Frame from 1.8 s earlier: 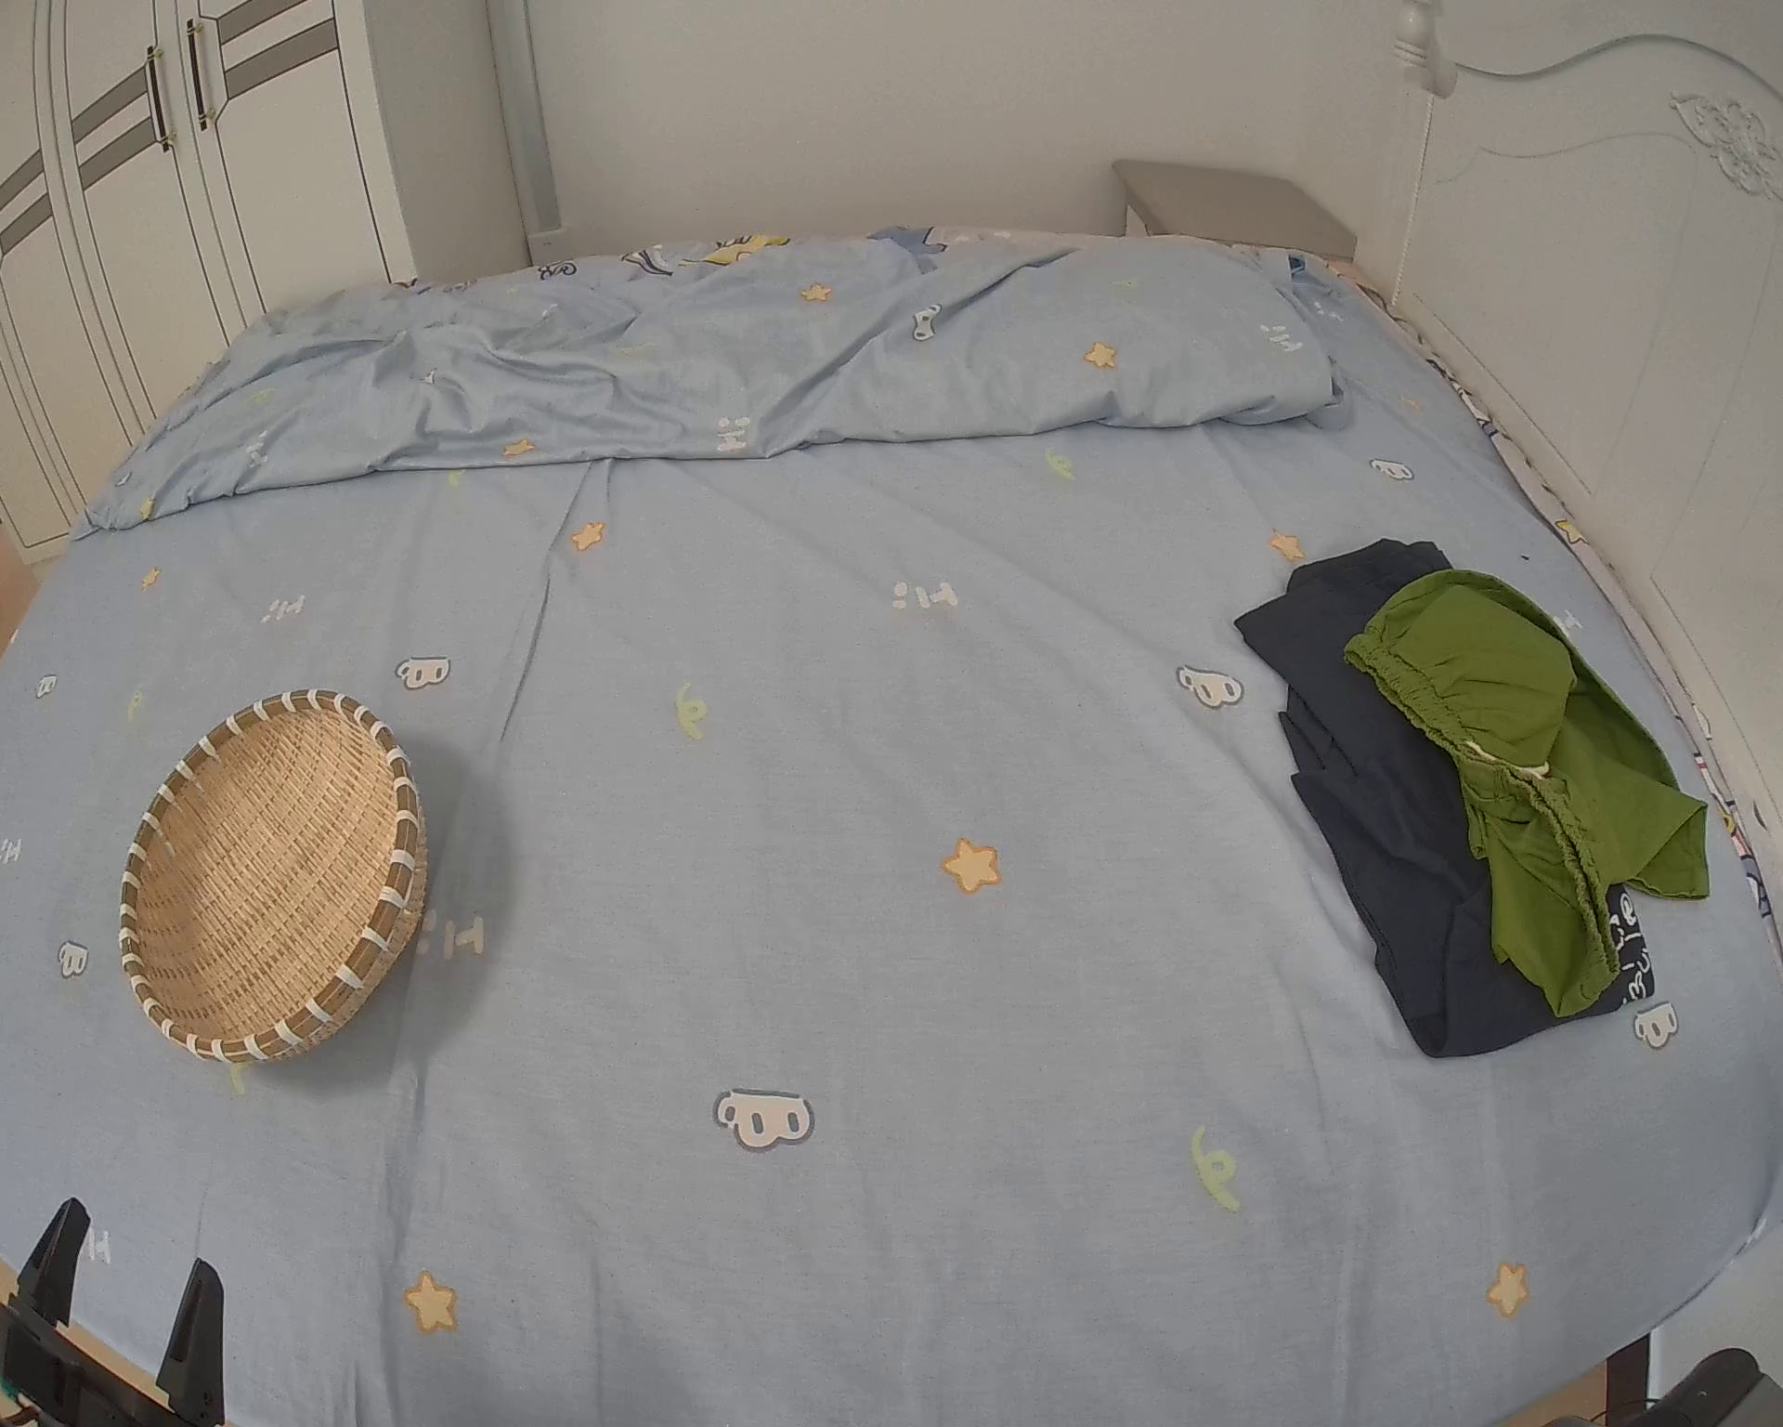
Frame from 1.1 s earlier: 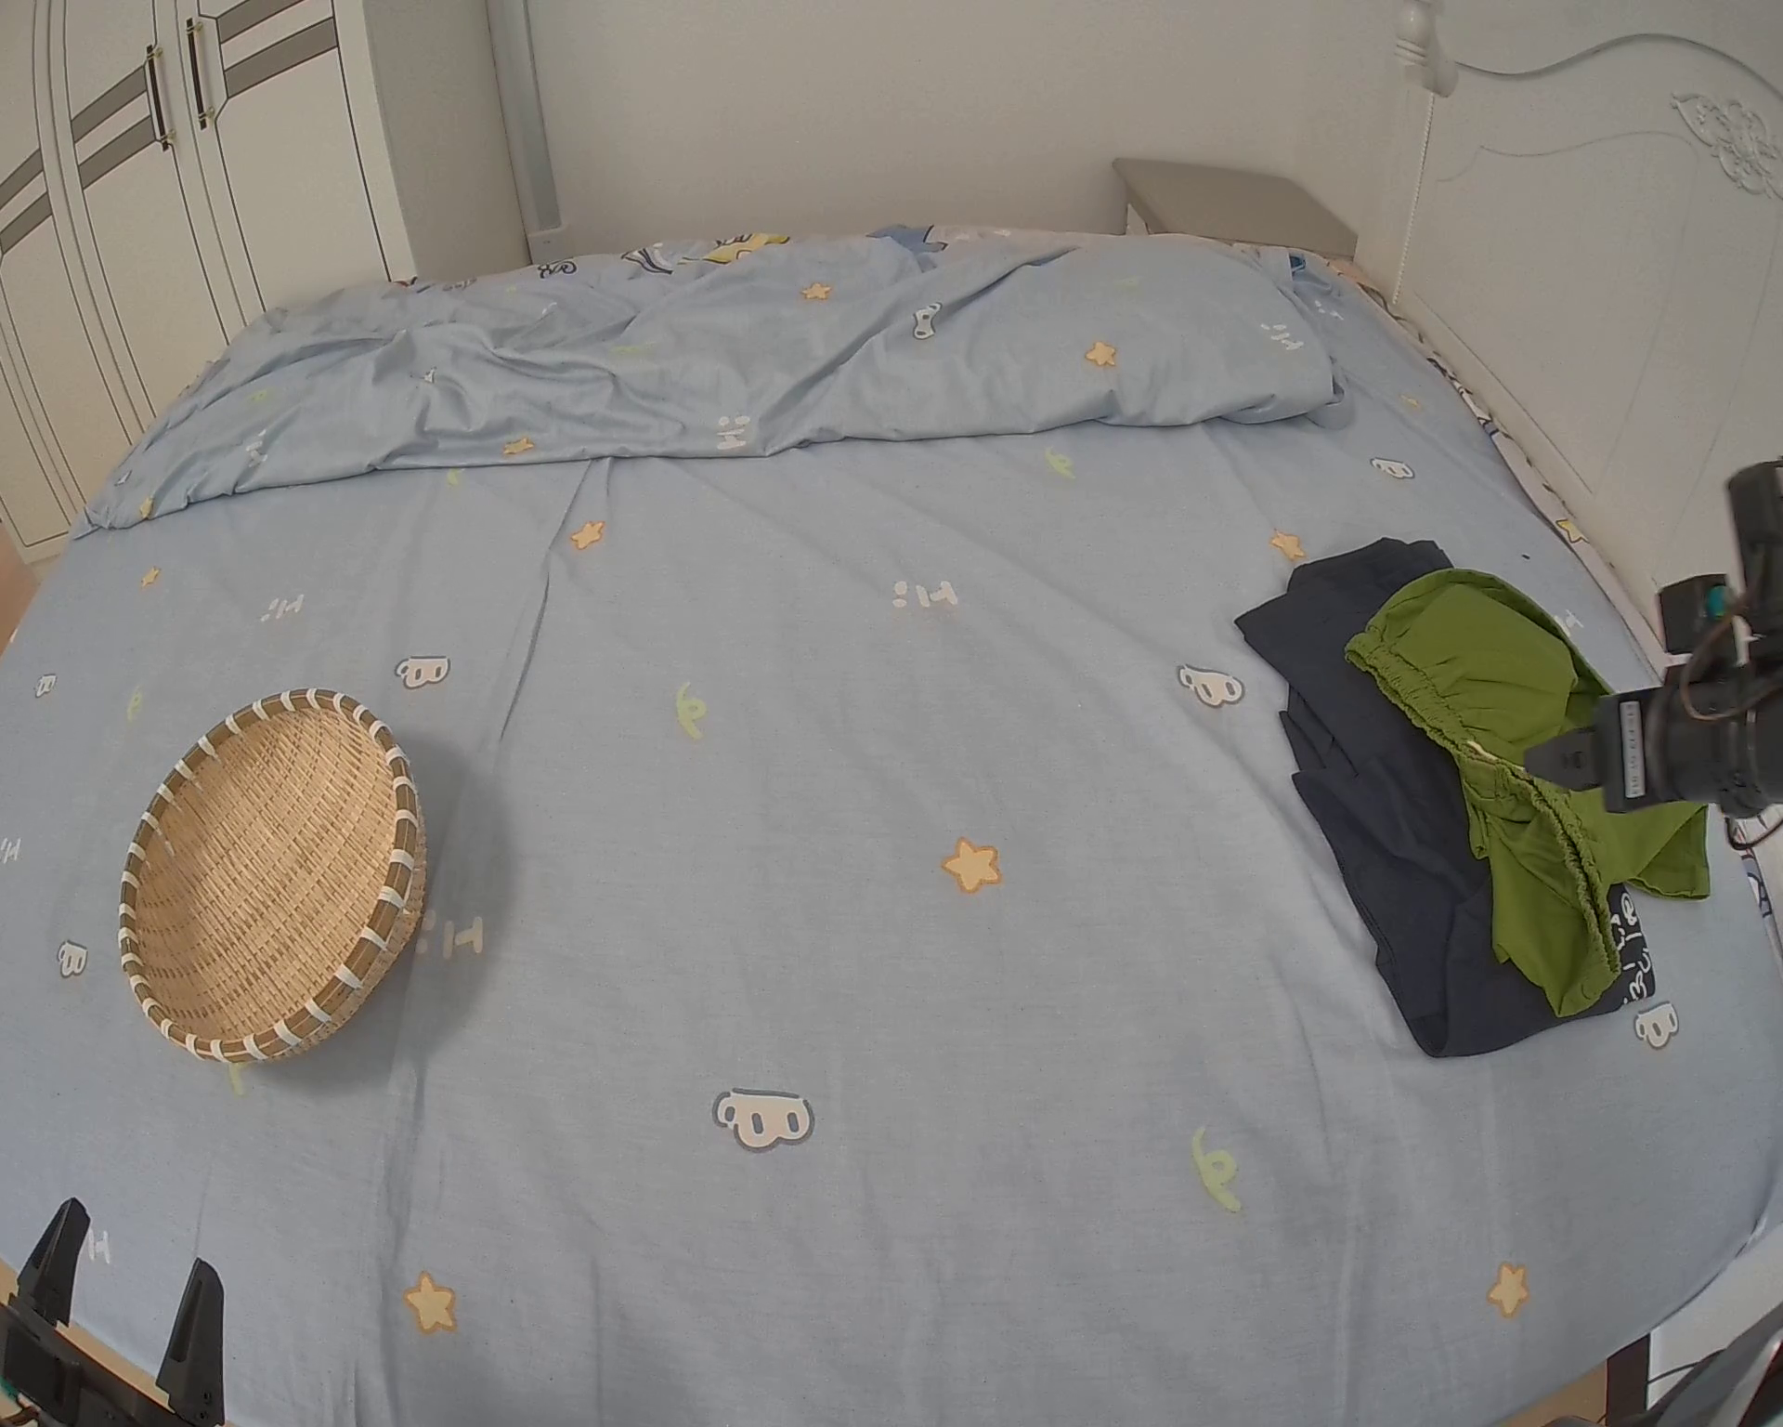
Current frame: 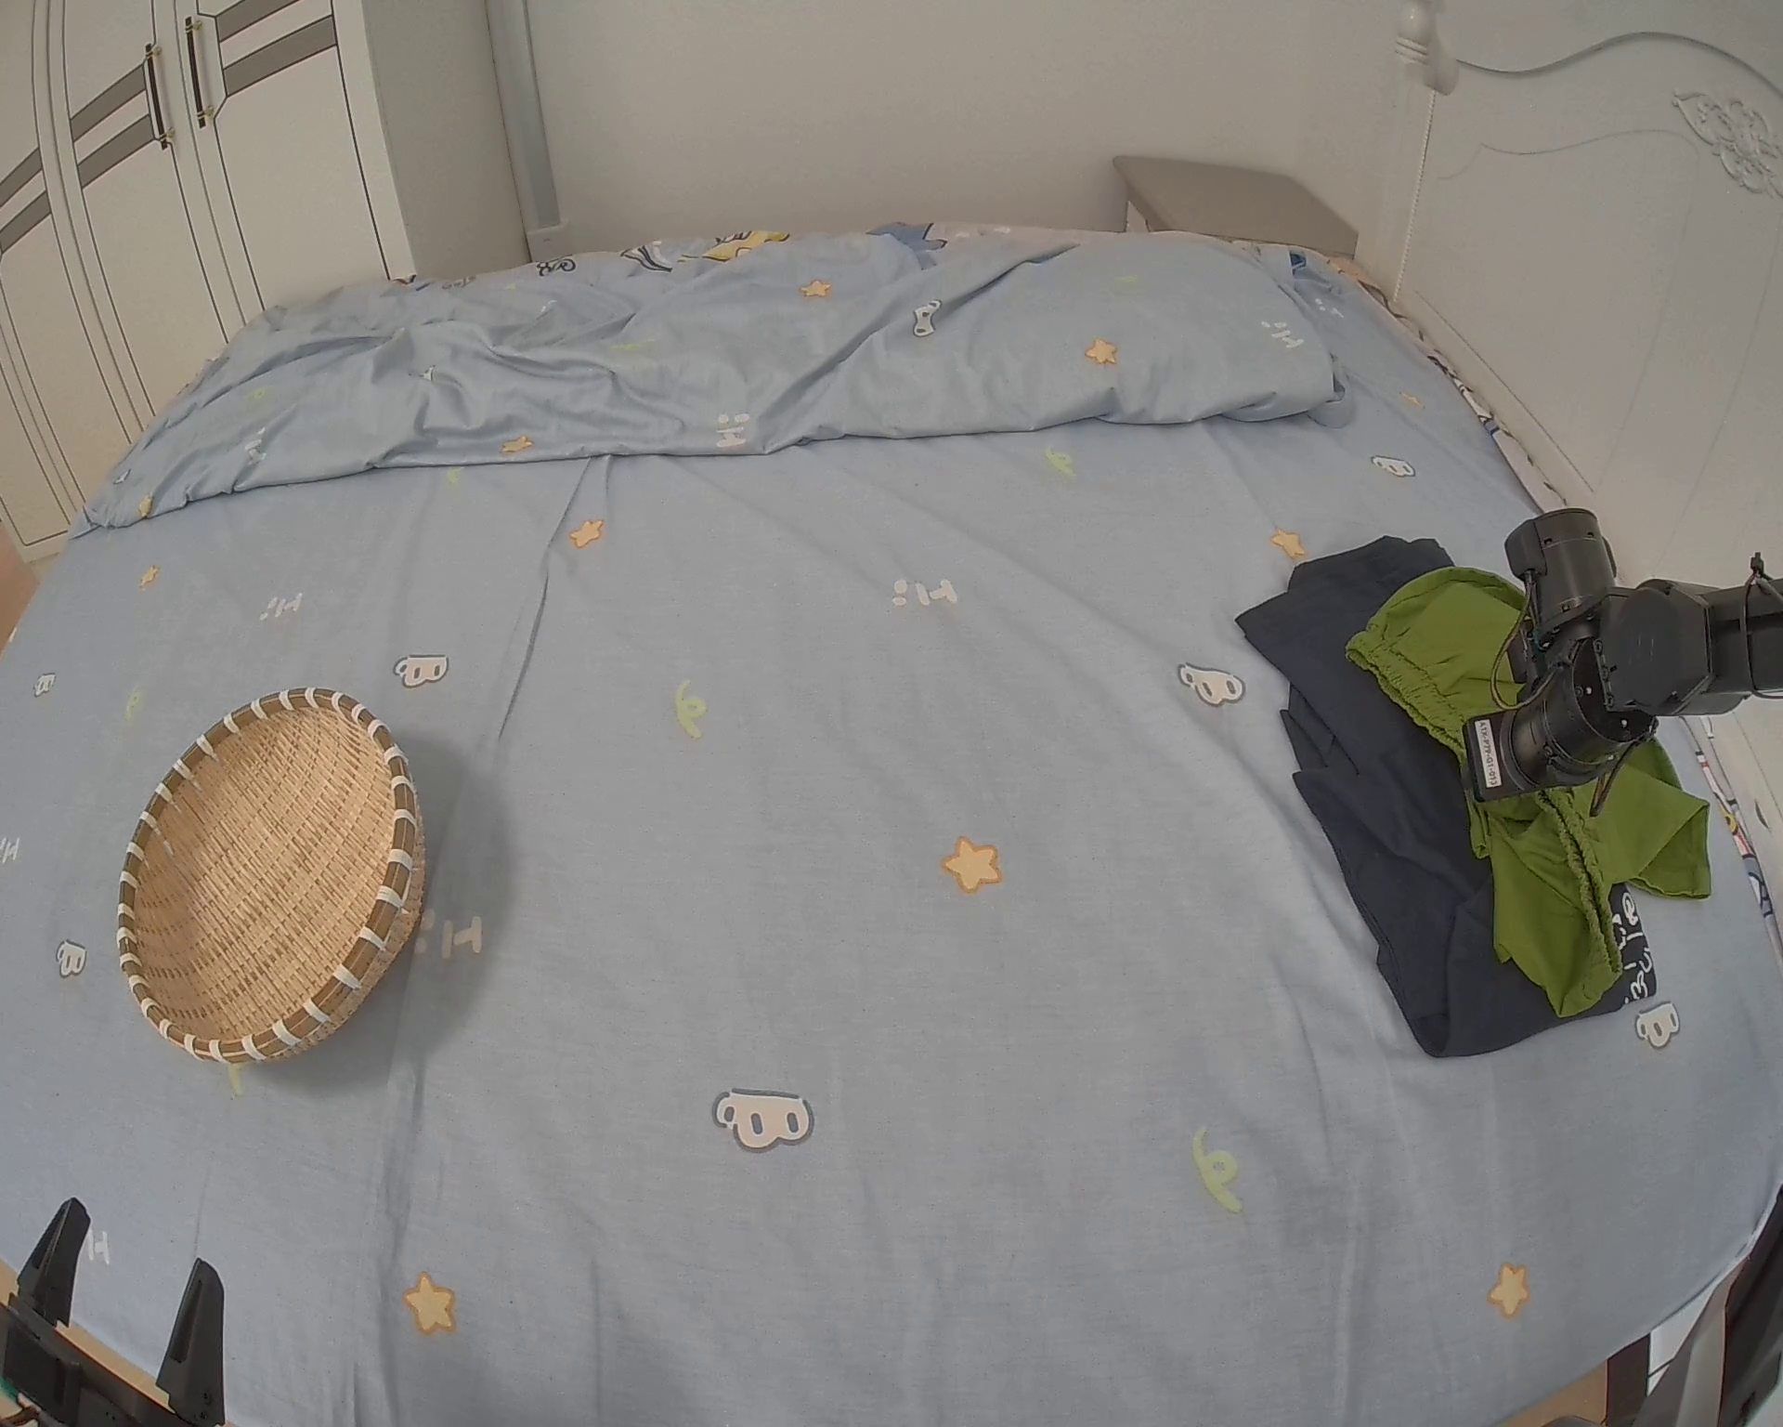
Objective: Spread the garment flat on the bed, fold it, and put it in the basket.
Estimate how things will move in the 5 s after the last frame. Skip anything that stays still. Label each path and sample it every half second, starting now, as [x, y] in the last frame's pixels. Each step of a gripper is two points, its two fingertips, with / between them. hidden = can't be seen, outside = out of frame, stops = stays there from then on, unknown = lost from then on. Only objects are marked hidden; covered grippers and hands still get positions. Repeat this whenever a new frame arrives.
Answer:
green shorts: [1535, 772] [1538, 772] [1516, 764] [1348, 853] [1211, 916] [1074, 978] [1020, 1003] stops
robot's left gripper: [74, 1194]/[197, 1258] [74, 1194]/[197, 1258] [74, 1194]/[197, 1258] [74, 1194]/[197, 1258] [74, 1194]/[197, 1258] [74, 1194]/[198, 1259] [48, 1174]/[162, 1240] [117, 1099]/[205, 1188] [466, 1164]/[572, 1235] [668, 1237]/[792, 1296] [696, 1249]/[825, 1292]
robot's right gripper: [1462, 784]/[1531, 766] [1474, 785]/[1485, 782] [1373, 734]/[1385, 738] [1104, 715]/[1121, 722] [739, 725]/[760, 733] [638, 870]/[729, 893] [638, 858]/[835, 908] [923, 585]/[1085, 708] [1246, 699]/[1347, 790] [1371, 717]/[1449, 802] [1381, 712]/[1458, 797]

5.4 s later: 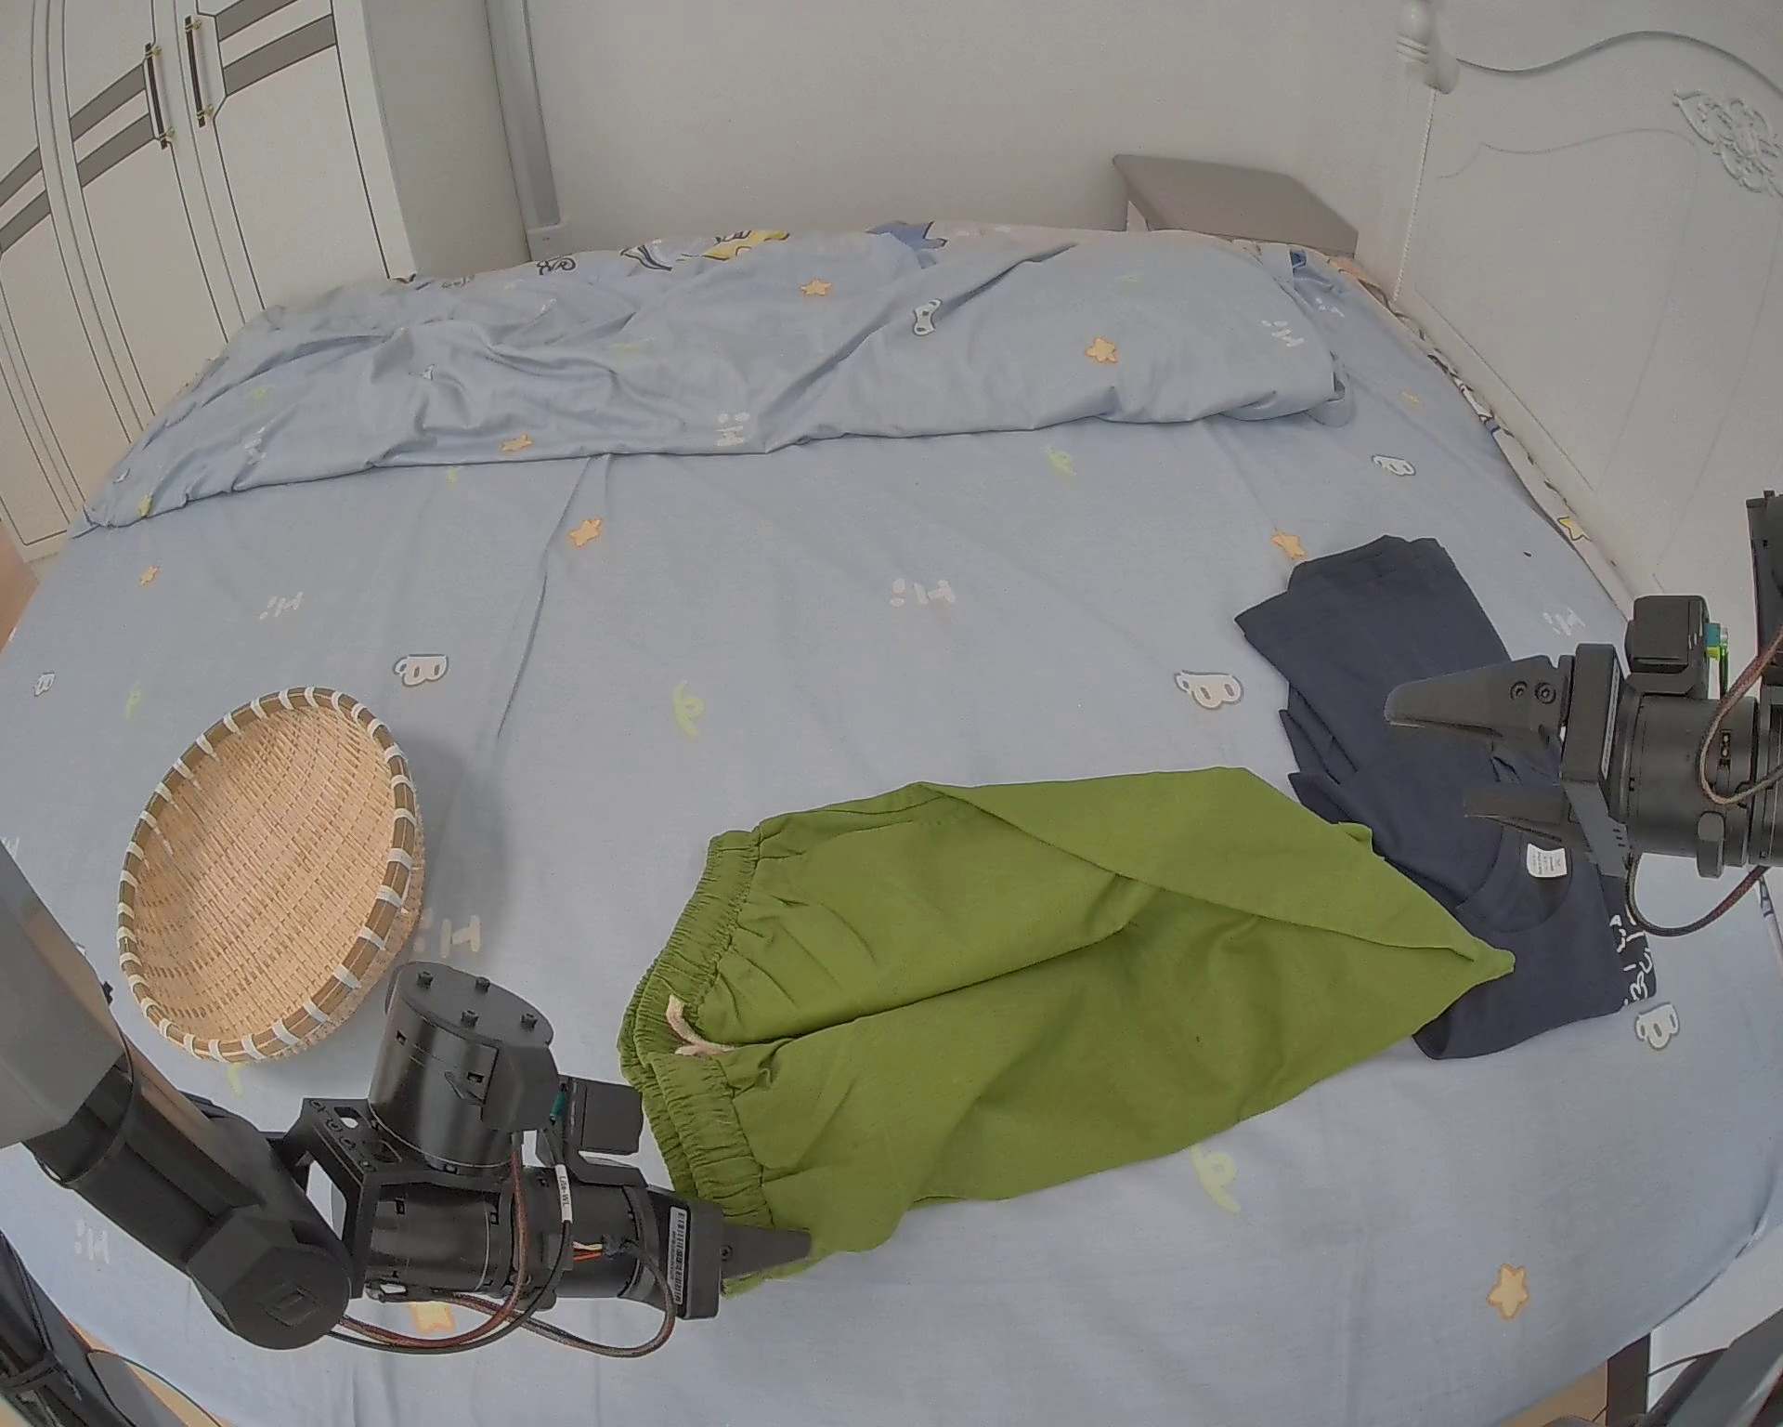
green shorts: [1020, 1003] [1011, 1012] [953, 1070] [937, 1079] [930, 1081] [928, 1081] [928, 1081] [927, 1086] [919, 1124] [905, 1196] [905, 1212]
robot's left gripper: [744, 1218]/[798, 1232] [705, 1220]/[719, 1221] [530, 1242]/[538, 1238] [502, 1245]/[510, 1241] [489, 1242]/[497, 1238] [483, 1233]/[490, 1229] [486, 1233]/[493, 1228] [484, 1228]/[491, 1224] [461, 1256]/[468, 1251] [427, 1333]/[435, 1331] [432, 1371]/[441, 1370]
robot's right gripper: [1383, 711]/[1459, 797] [1379, 719]/[1455, 805] [1385, 879]/[1454, 931] [1415, 1167]/[1479, 1153] [1361, 1190]/[1421, 1185] [1329, 1214]/[1382, 1216] [1312, 1195]/[1355, 1199] [1333, 1206]/[1336, 1207] [1341, 1270]/[1344, 1270] [1359, 1365]/[1363, 1363] [1354, 1377]/[1358, 1375]

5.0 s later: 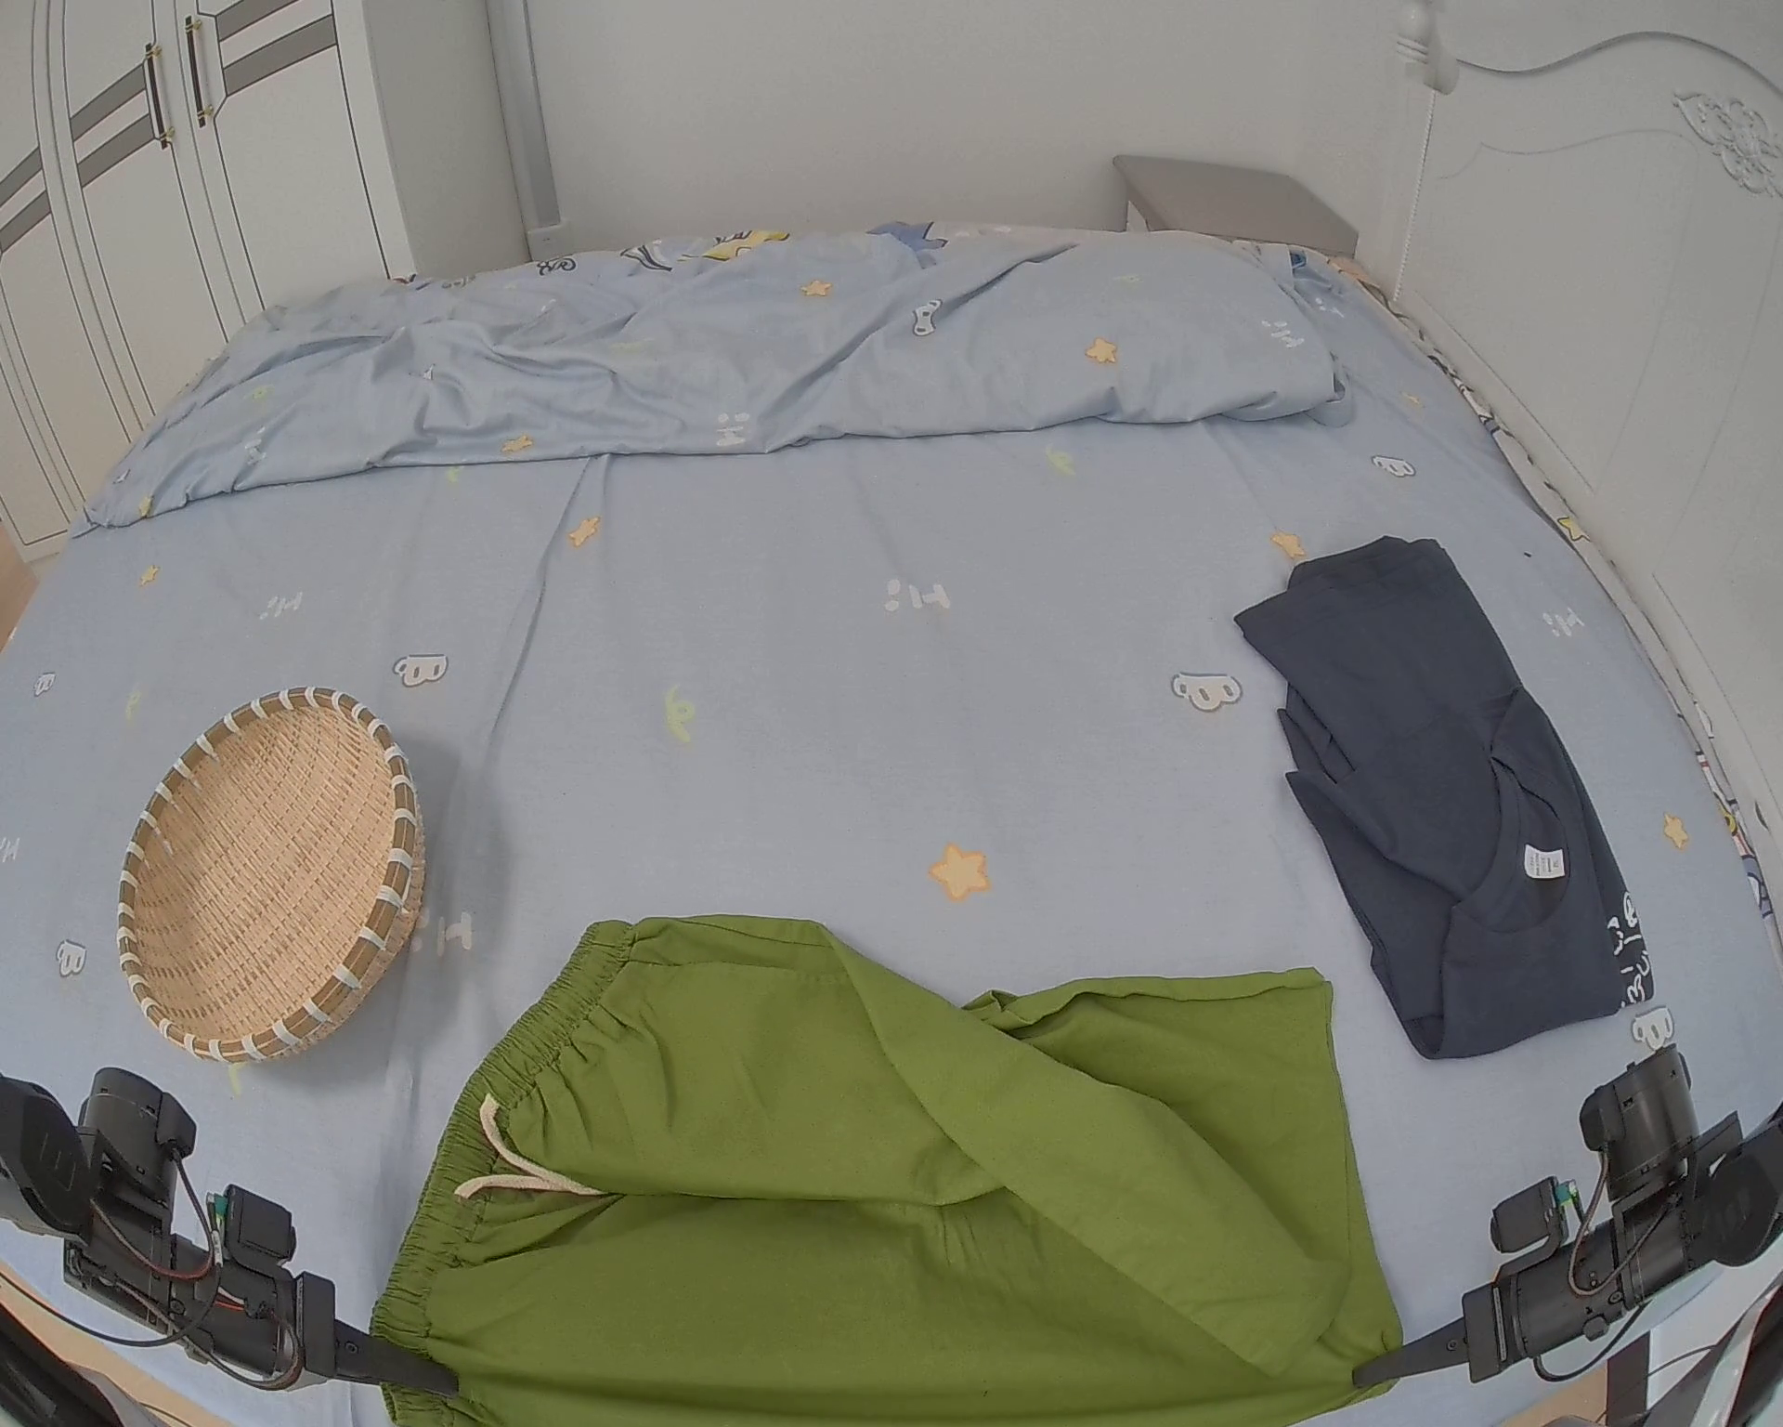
green shorts: [905, 1212] [905, 1212] [905, 1212] [905, 1212] [905, 1212] [905, 1212] [900, 1204] [884, 1182] [876, 1172] stops
robot's left gripper: [432, 1371]/[441, 1370] [400, 1372]/[464, 1354] [301, 1170]/[361, 1141] [448, 916]/[532, 850] [533, 947]/[626, 891] [567, 973]/[642, 928] [583, 947]/[591, 942] [504, 874]/[511, 868] [483, 856]/[491, 849] stops
robot's right gripper: [1354, 1377]/[1358, 1375] [1320, 1393]/[1382, 1363] [1374, 1259]/[1432, 1226] [1421, 987]/[1477, 952] [1406, 979]/[1465, 934] [1404, 983]/[1463, 938] [1390, 1010]/[1450, 959] [1290, 1202]/[1358, 1108] [1211, 1331]/[1296, 1215] outside/[1288, 1309] outside/[1228, 1317]

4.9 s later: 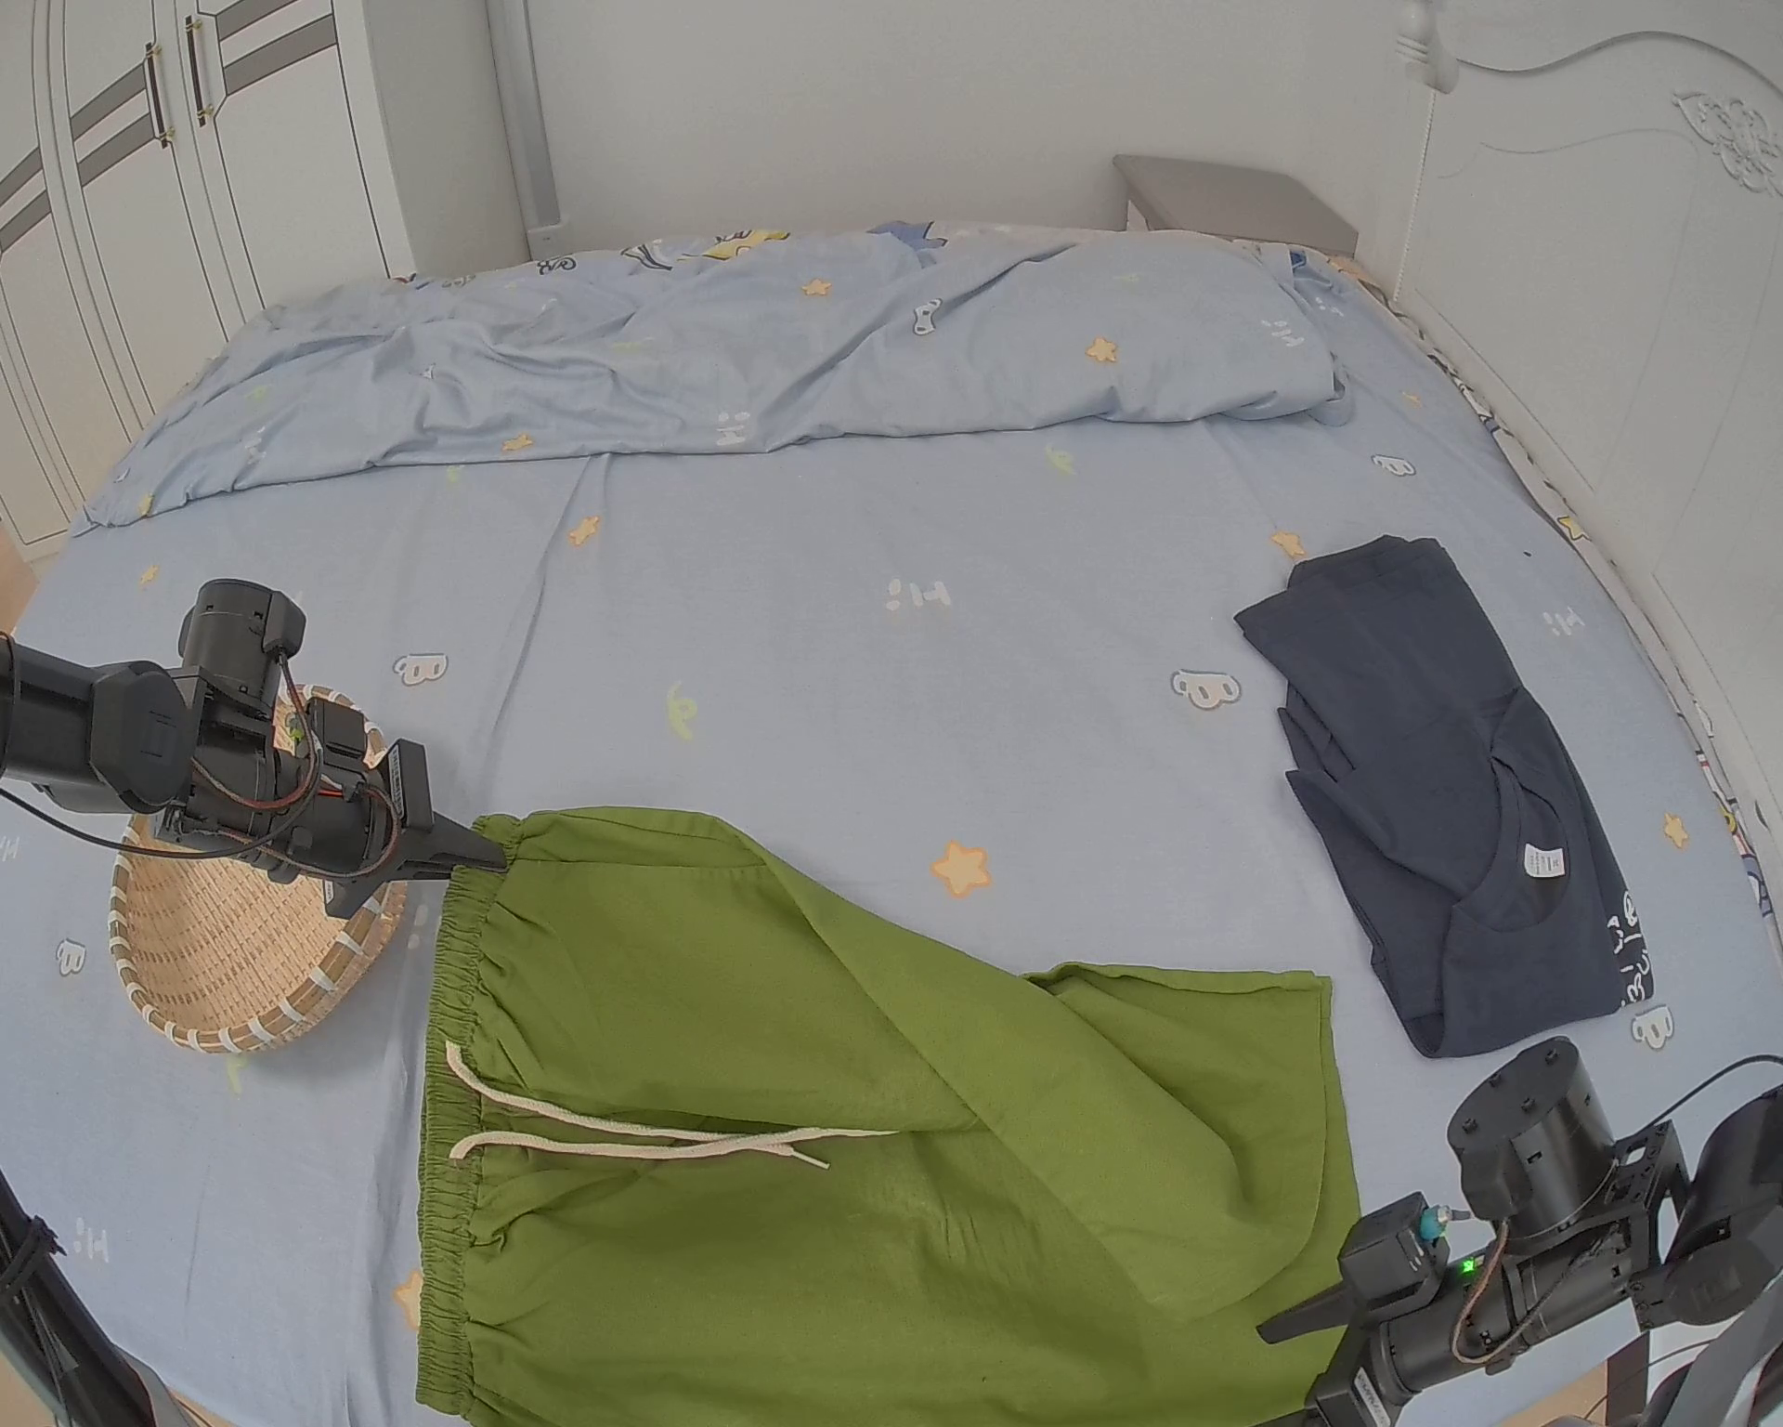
green shorts: [875, 1171] [875, 1169] [878, 1165] [884, 1157] [891, 1149] [891, 1148] [891, 1148] [891, 1148] [898, 1108] [908, 1034] [898, 1011]
robot's left gripper: [484, 855]/[491, 848] [483, 855]/[490, 848] [490, 855]/[497, 849] [494, 852]/[501, 846] [498, 840]/[505, 833] [502, 843]/[509, 837] [501, 846]/[509, 839] [501, 845]/[509, 839] [494, 827]/[501, 821] [481, 782]/[488, 776] [459, 751]/[466, 745]
robot's right gripper: outside/[1254, 1335] [1092, 1358]/[1178, 1260] [1127, 1243]/[1214, 1160] [1237, 1115]/[1311, 1061] [1306, 992]/[1370, 971] [1364, 1002]/[1433, 971] [1303, 1003]/[1374, 971] [1322, 985]/[1326, 983] [1313, 851]/[1318, 850] [1297, 624]/[1302, 625] [1237, 587]/[1243, 588]

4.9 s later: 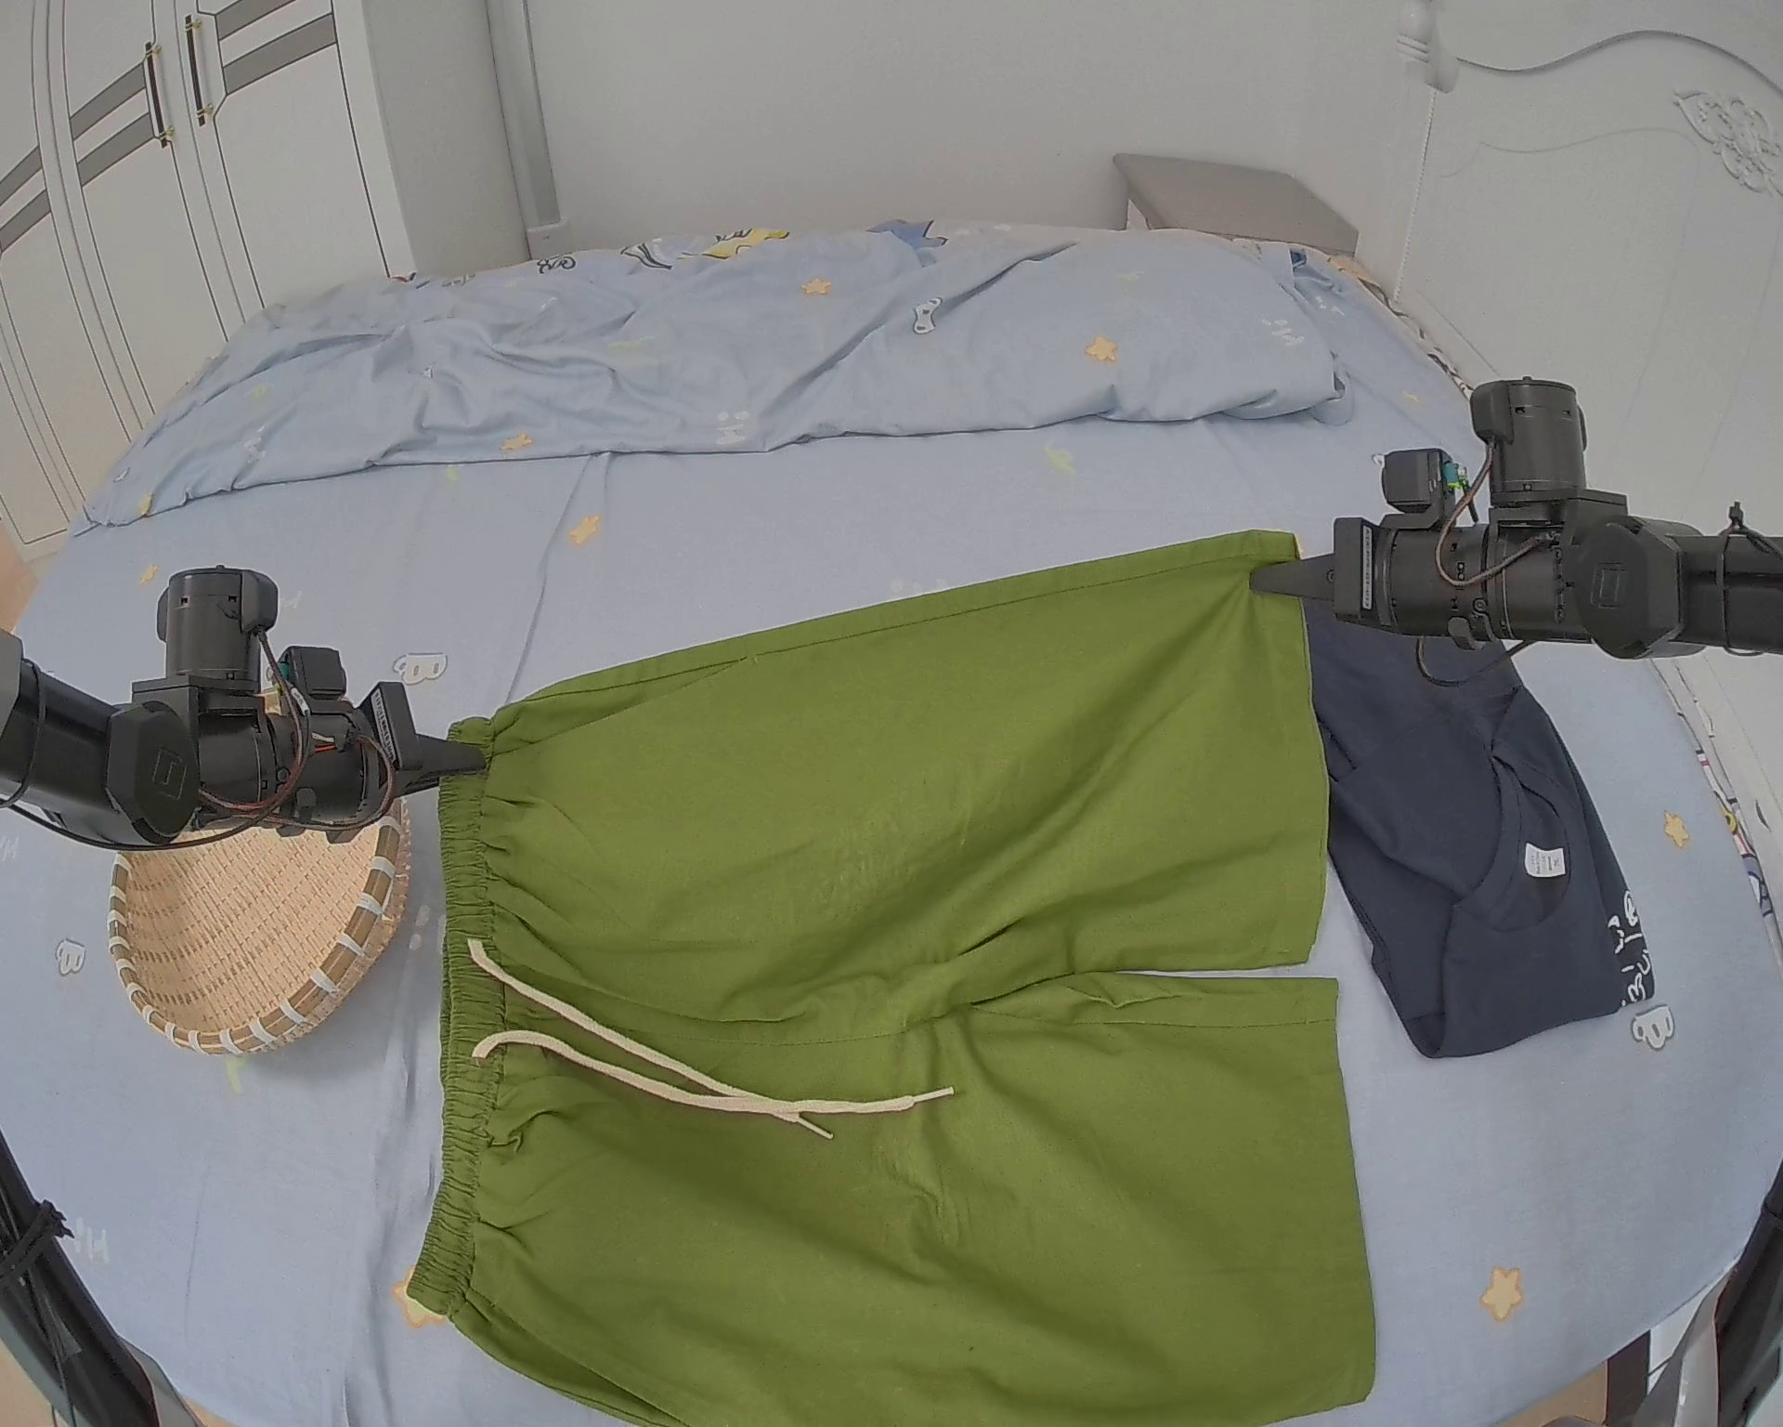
green shorts: [900, 1012] [889, 1009] [880, 1037] stops
robot's left gripper: [462, 757]/[468, 752] [445, 745]/[451, 740] [434, 747]/[449, 735] [406, 757]/[480, 698] [402, 790]/[477, 720] [407, 1148]/[483, 1096] [376, 1253]/[455, 1221] [427, 1264]/[501, 1236] [456, 1262]/[463, 1259] [426, 1256]/[434, 1252] [421, 1245]/[429, 1242]
robot's right gripper: [1248, 586]/[1253, 587] [1206, 594]/[1212, 595] [1174, 609]/[1213, 614] [1168, 613]/[1248, 626] [1254, 765]/[1334, 774] [1316, 1064]/[1386, 1032] [1324, 1179]/[1387, 1117] [1325, 1181]/[1388, 1118] [1326, 1201]/[1389, 1138] [1323, 1367]/[1390, 1305] [1278, 1412]/[1349, 1355]

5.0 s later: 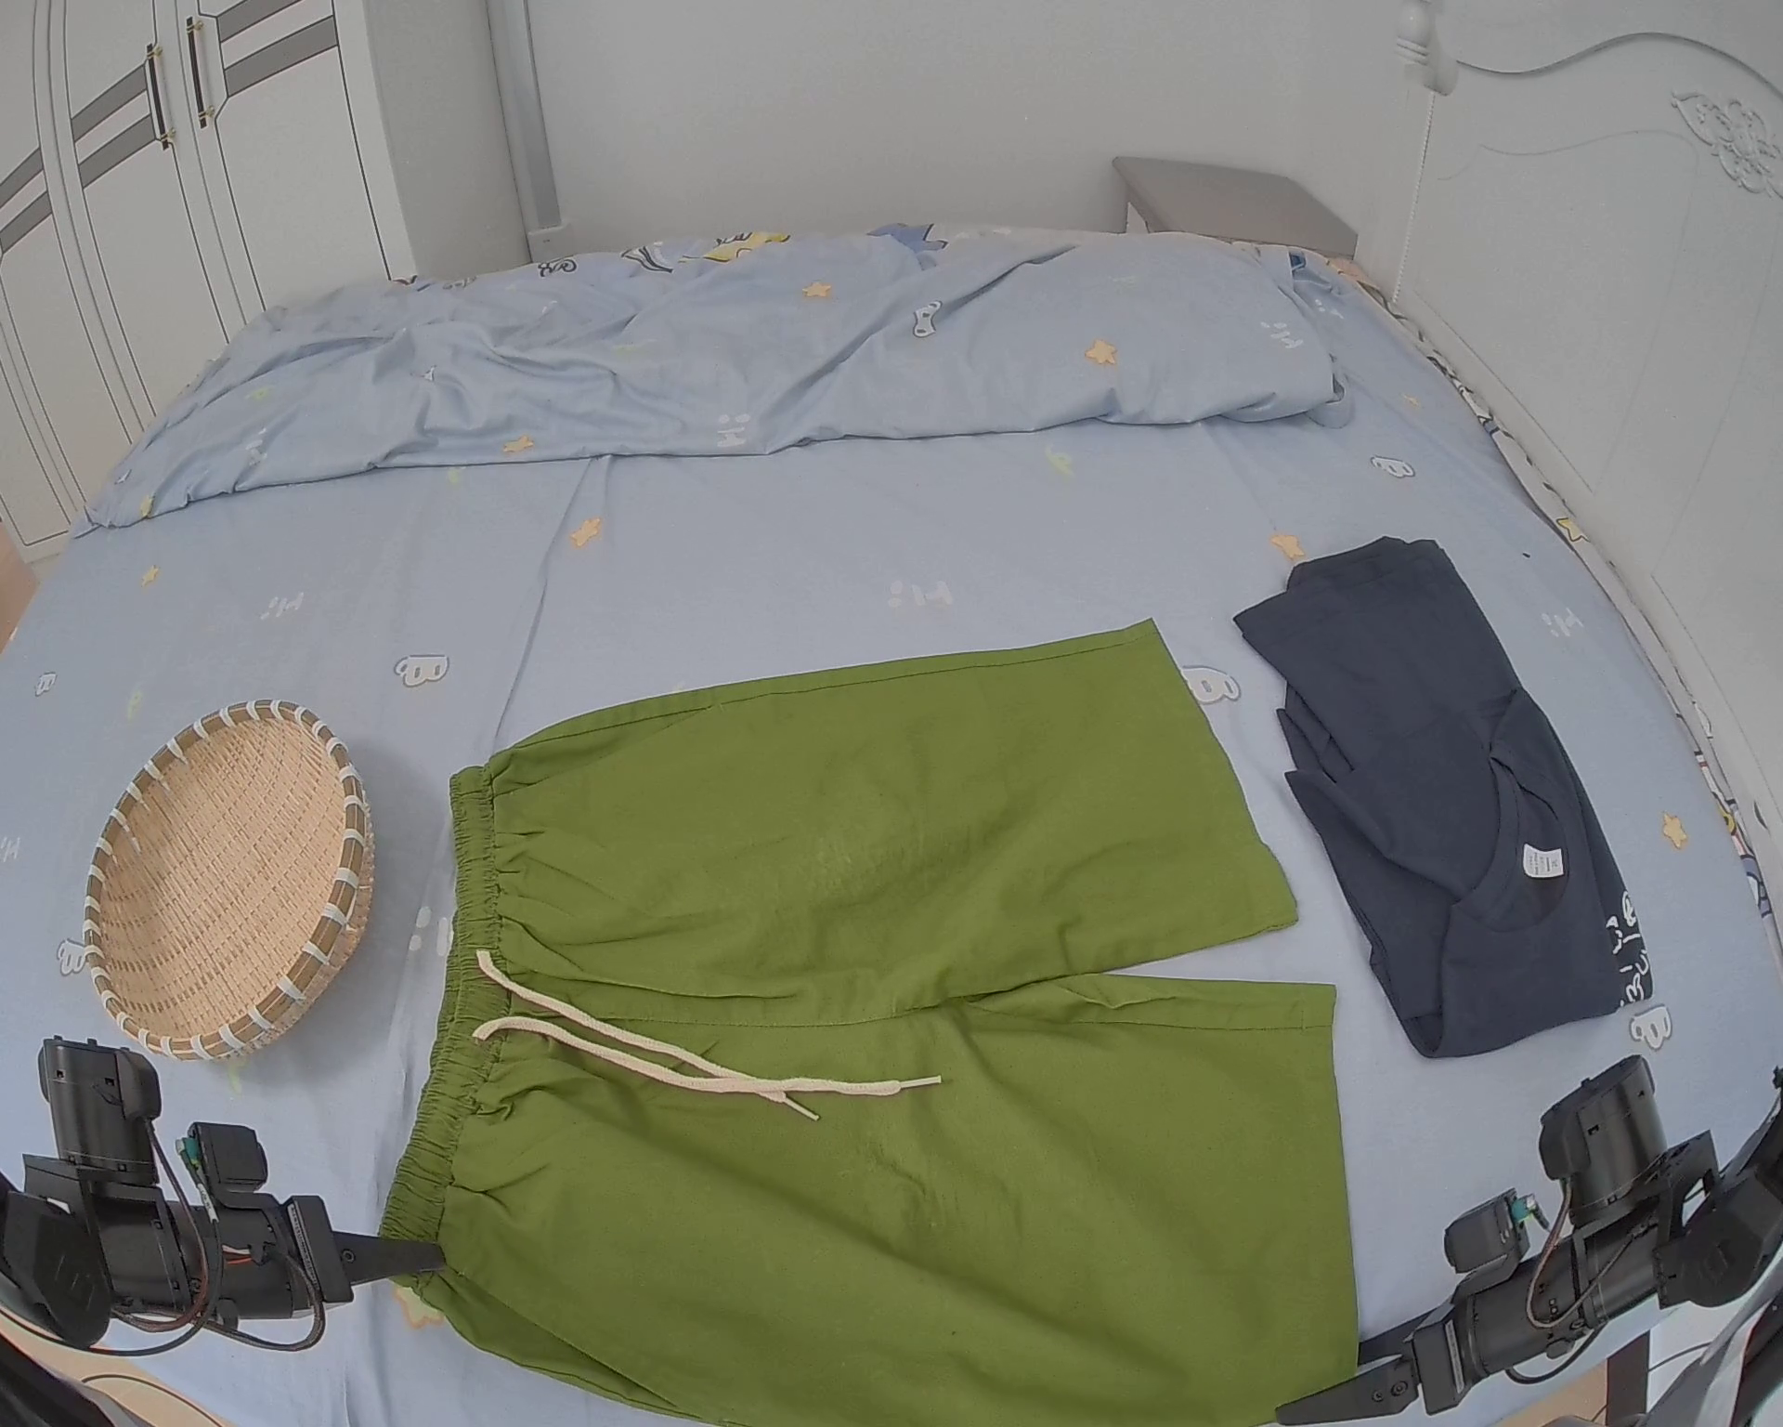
green shorts: [878, 1042] [878, 1042] [879, 1042] [884, 1041] [889, 1034] [887, 965] [886, 863] [883, 822] [876, 805] [871, 811] [867, 821]
robot's left gripper: [422, 1245]/[429, 1243] [426, 1248]/[433, 1245] [426, 1248]/[433, 1245] [427, 1251]/[435, 1248] [432, 1271]/[439, 1268] [397, 1106]/[404, 1099] [405, 854]/[412, 843] [421, 802]/[428, 791] [418, 785]/[425, 775] [424, 792]/[432, 781] [412, 836]/[473, 747]
robot's right gripper: [1273, 1417]/[1345, 1359] outside/[1301, 1384] outside/[1297, 1395] [1309, 1421]/[1316, 1417] [1329, 1382]/[1336, 1378] [1351, 1108]/[1357, 1105] [1318, 723]/[1324, 726] [1252, 598]/[1259, 602] [1209, 576]/[1216, 579] [1195, 579]/[1203, 582] [1129, 605]/[1209, 637]

